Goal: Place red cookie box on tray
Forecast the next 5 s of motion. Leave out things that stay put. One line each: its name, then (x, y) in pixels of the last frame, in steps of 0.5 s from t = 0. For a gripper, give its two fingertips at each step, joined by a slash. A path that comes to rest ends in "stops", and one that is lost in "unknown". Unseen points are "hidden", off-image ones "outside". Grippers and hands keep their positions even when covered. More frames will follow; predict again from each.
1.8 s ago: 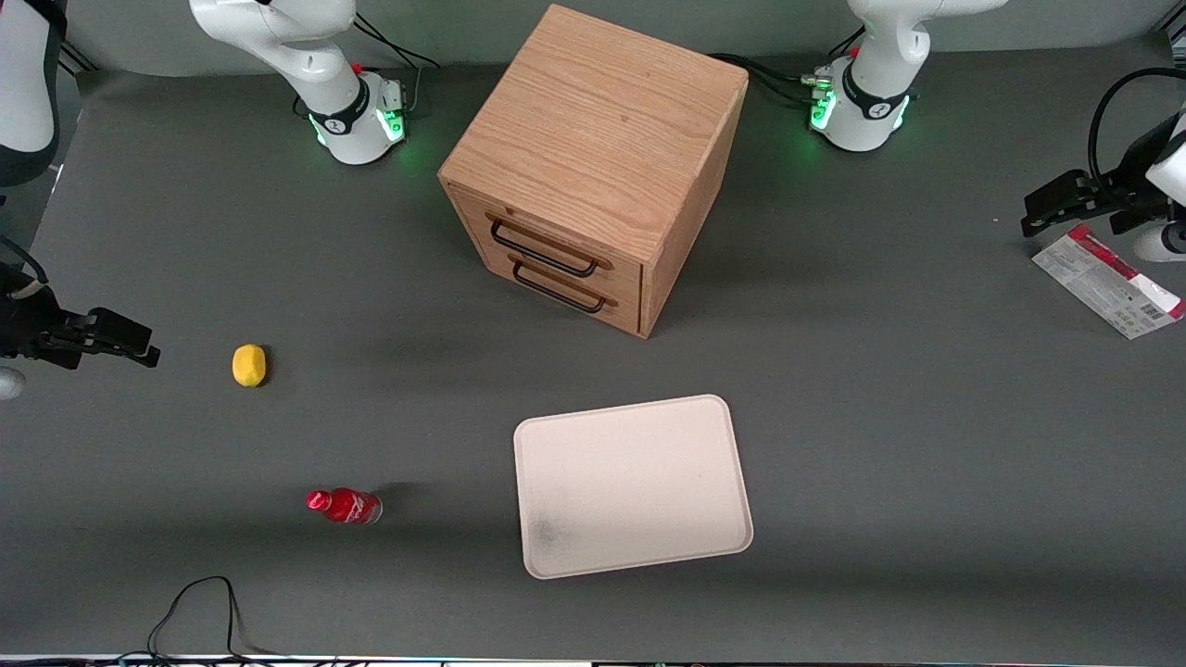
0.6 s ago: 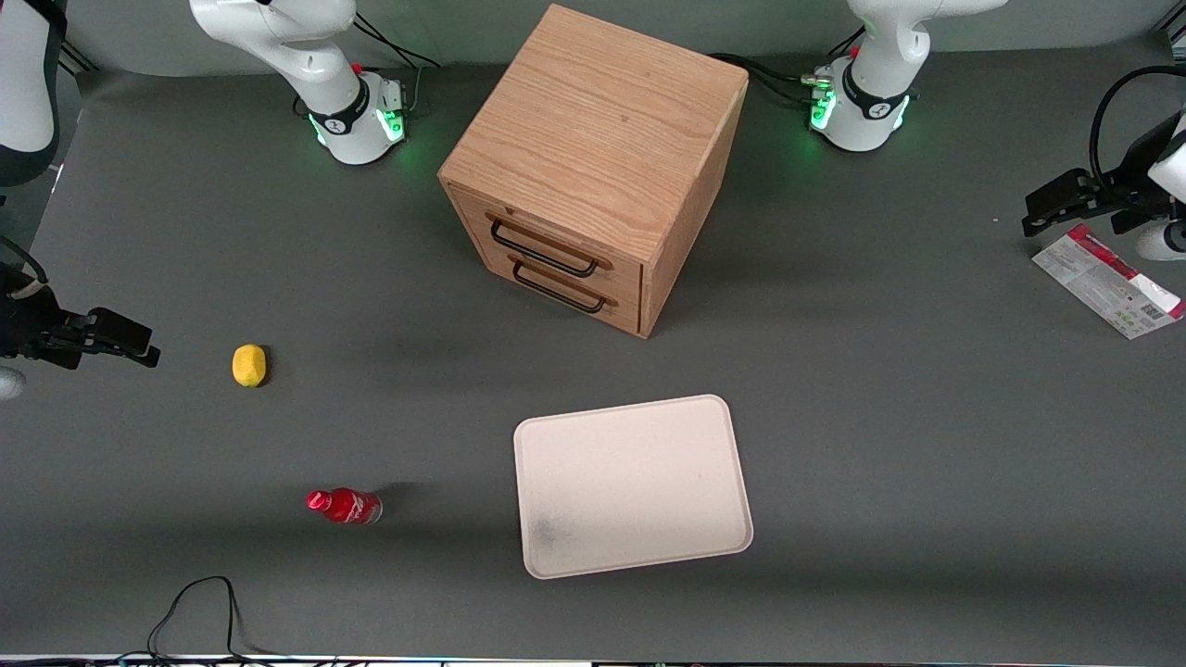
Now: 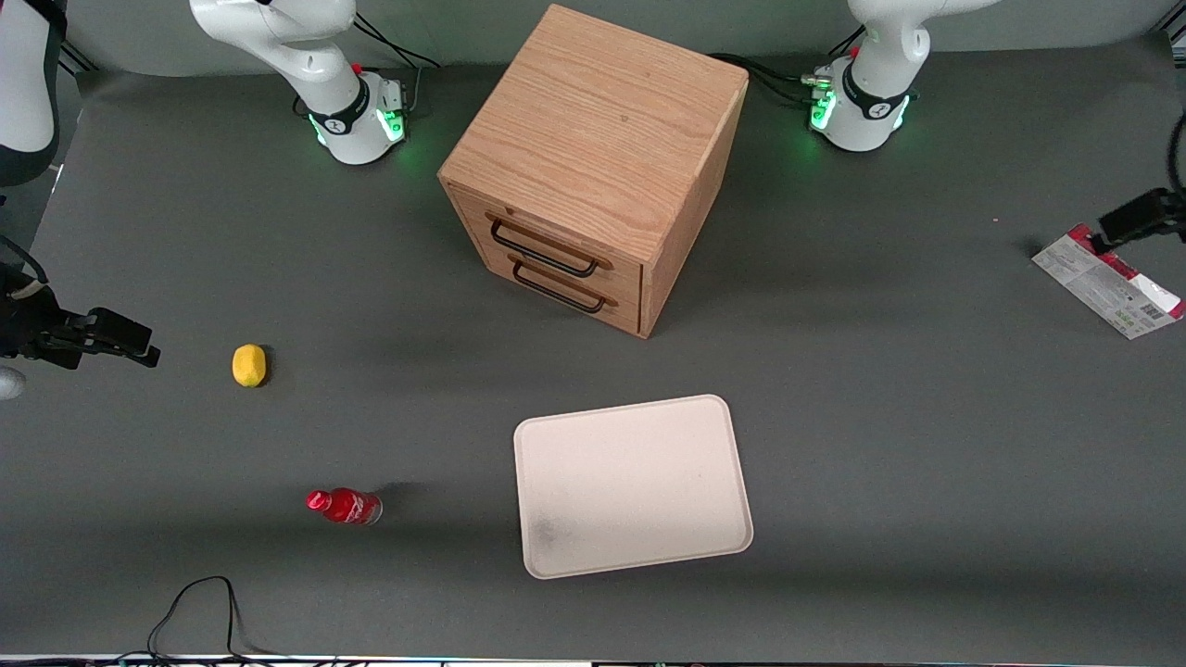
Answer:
red and white cookie box: (1108, 282) (1108, 282) (1108, 282) (1108, 282) (1108, 282) (1108, 282) (1108, 282) (1108, 282) (1108, 283) (1113, 281) (1142, 256)
gripper: (1100, 249)/(1181, 236) outside outside outside outside (1143, 273)/(1170, 238) (1114, 293)/(1139, 260) (1093, 304)/(1117, 272) (1091, 297)/(1112, 274) (1101, 286)/(1103, 285) (1148, 257)/(1150, 256)

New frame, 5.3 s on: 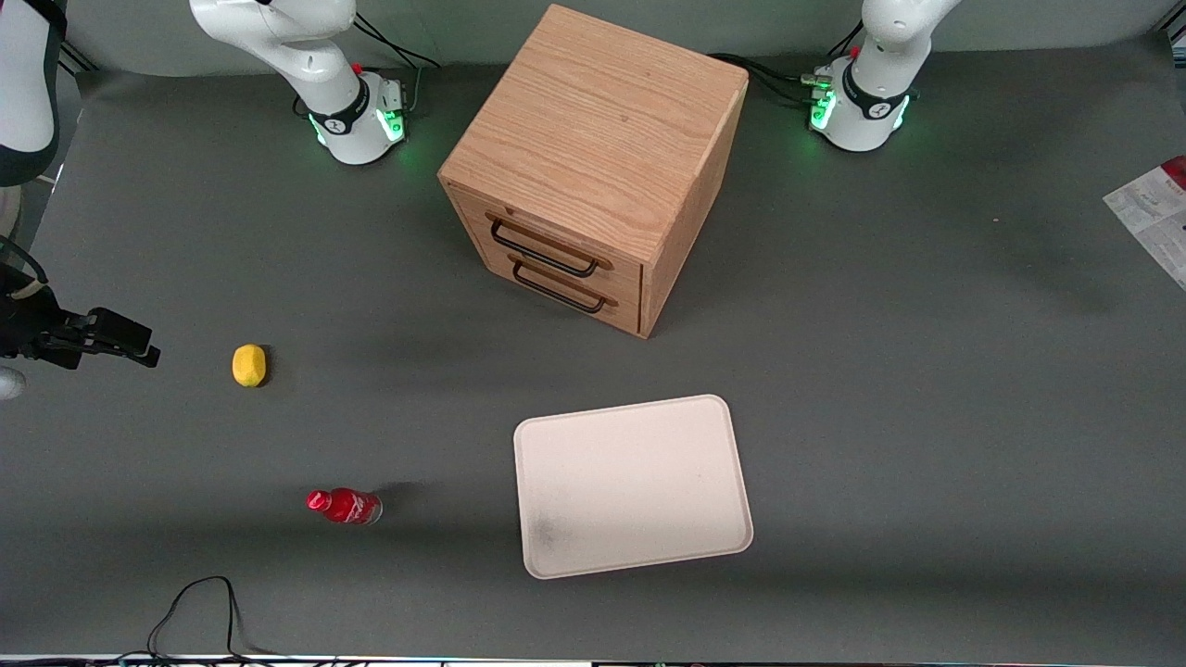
red and white cookie box: (1177, 226) (1182, 200) (1166, 208) (1080, 245) (949, 290) (832, 344) (745, 389) (734, 415) (718, 442) (724, 454) (721, 463)
gripper: outside outside outside (1070, 244)/(1074, 244) (934, 289)/(937, 290) (804, 360)/(807, 360) (734, 385)/(737, 385) (726, 414)/(729, 414) (709, 442)/(711, 442) (718, 451)/(721, 450) (715, 462)/(717, 461)

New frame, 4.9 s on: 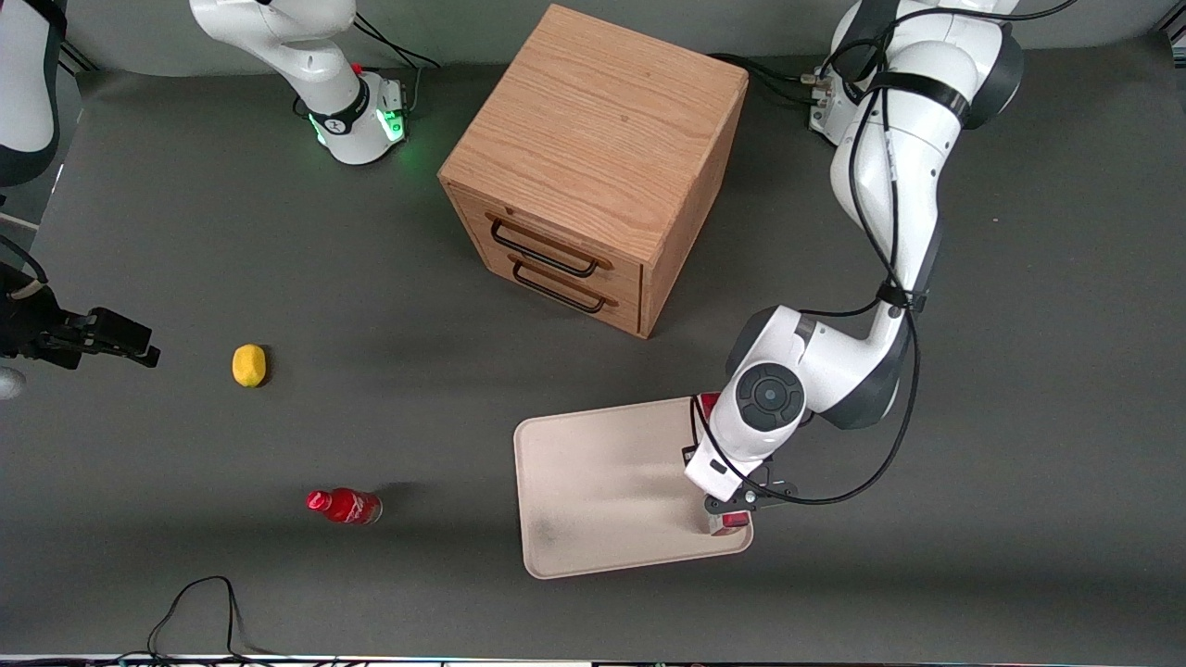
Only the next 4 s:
gripper: (716, 461)/(718, 461) (710, 467)/(723, 465) (692, 473)/(741, 462) (712, 448)/(768, 433) (794, 369)/(867, 352) (1003, 275)/(1090, 268) (1063, 249)/(1153, 242) (1048, 240)/(1135, 233) (1039, 232)/(1126, 227)

